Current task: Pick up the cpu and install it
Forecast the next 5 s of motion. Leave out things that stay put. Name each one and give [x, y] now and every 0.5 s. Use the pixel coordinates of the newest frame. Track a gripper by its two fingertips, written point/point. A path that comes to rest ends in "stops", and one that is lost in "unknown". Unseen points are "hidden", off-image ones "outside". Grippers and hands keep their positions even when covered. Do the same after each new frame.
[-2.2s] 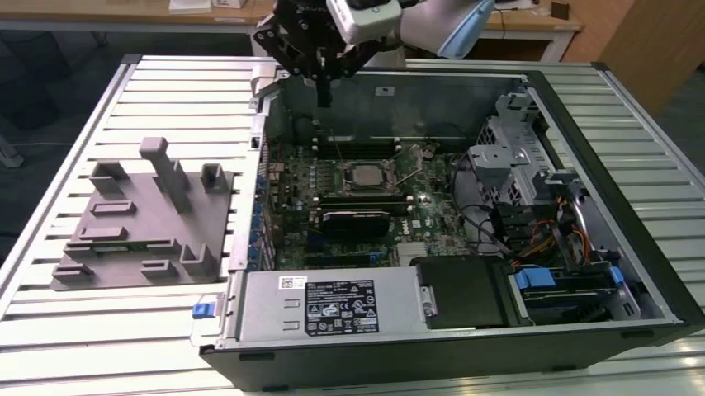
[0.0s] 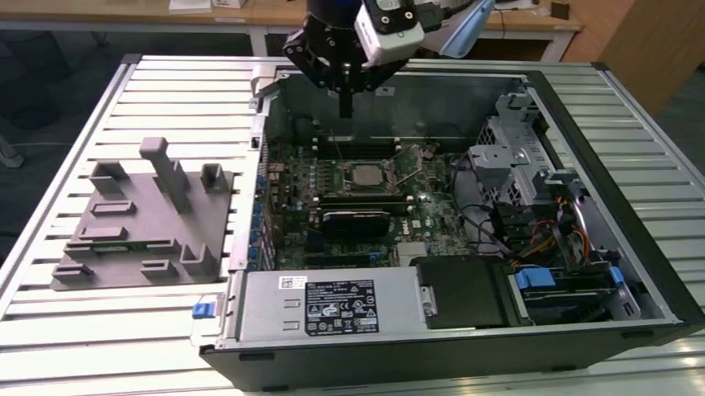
gripper: [347, 122]/[345, 122] [347, 124]/[346, 124] [348, 126]/[347, 126] [351, 128]/[350, 128] [362, 129]/[361, 129] [369, 131]/[368, 130] [369, 134]/[368, 134] [370, 137]/[369, 137] [371, 140]/[370, 139] [381, 139]/[380, 139] [388, 140]/[387, 140]

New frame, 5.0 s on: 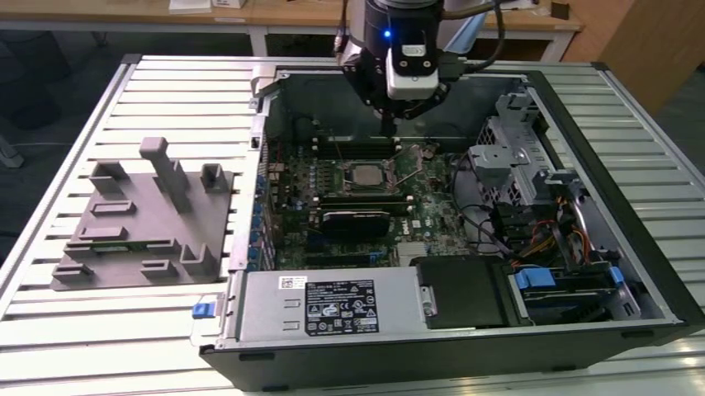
gripper: [388, 140]/[387, 140] [389, 143]/[388, 143] [396, 145]/[395, 144] [405, 147]/[404, 146] [409, 148]/[408, 147] [411, 149]/[410, 148] [415, 150]/[414, 149] [420, 150]/[419, 150] [424, 151]/[423, 151] [428, 153]/[427, 152] [431, 153]/[430, 153]

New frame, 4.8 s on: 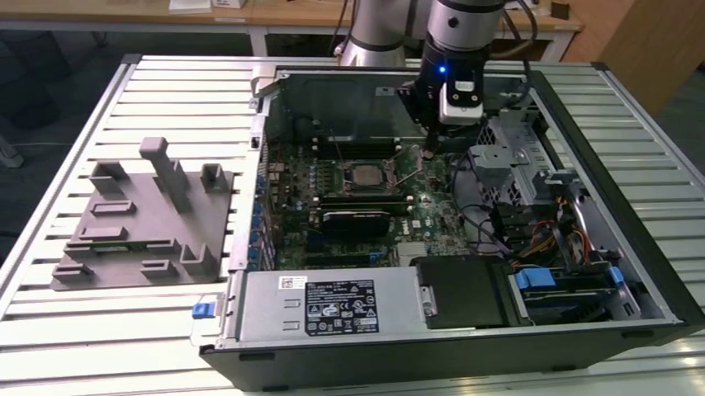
gripper: [430, 153]/[429, 152] [433, 153]/[432, 153] [435, 153]/[435, 152] [434, 155]/[434, 155] [433, 158]/[433, 157] [432, 159]/[431, 159] [430, 160]/[429, 160] [426, 160]/[425, 160] [423, 160]/[422, 159] [420, 159]/[419, 159] [415, 159]/[415, 158]

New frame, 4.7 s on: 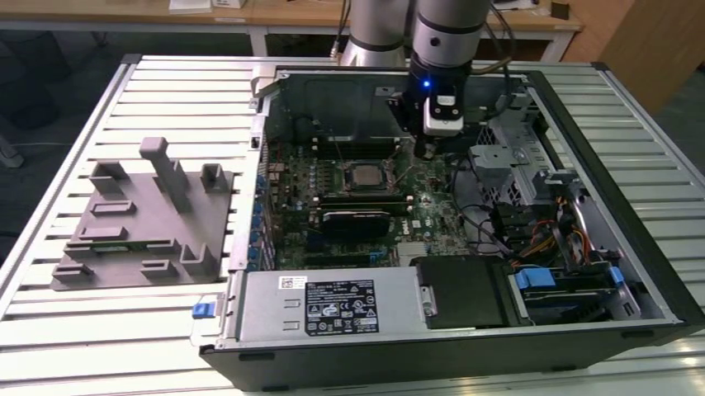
metal CPU socket lever: [403, 169] [399, 169] [395, 168] [391, 167] [389, 167] stops
gripper: [418, 159]/[417, 159] [414, 158]/[413, 158] [409, 157]/[408, 157] [402, 157]/[401, 157] [395, 157]/[395, 157] [391, 158]/[390, 157] stops

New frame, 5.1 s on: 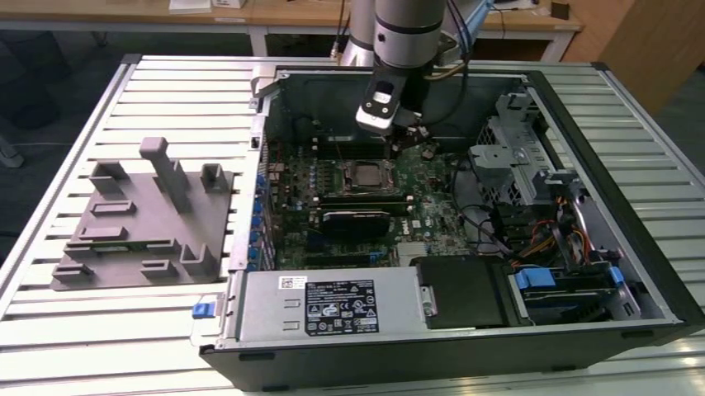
metal CPU socket lever: [383, 168] [383, 168] [381, 169] [379, 171] [378, 171] [376, 173] [372, 175] [369, 179] [366, 183] stops
gripper: [391, 161]/[390, 160] [390, 161]/[389, 161] [380, 162]/[379, 161] [376, 161]/[375, 160] [373, 161]/[373, 161] [370, 165]/[369, 165] [365, 168]/[365, 167] [361, 171]/[361, 170] [357, 174]/[356, 174] stops

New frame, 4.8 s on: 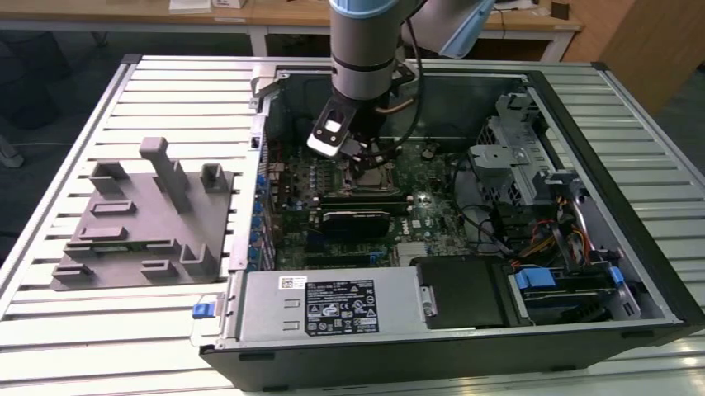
gripper: [356, 178]/[356, 178] [356, 179]/[356, 178] [358, 179]/[357, 179] [359, 179]/[359, 179] [360, 177]/[359, 176] [360, 172]/[360, 171] [360, 168]/[360, 168] [360, 166]/[360, 166] stops

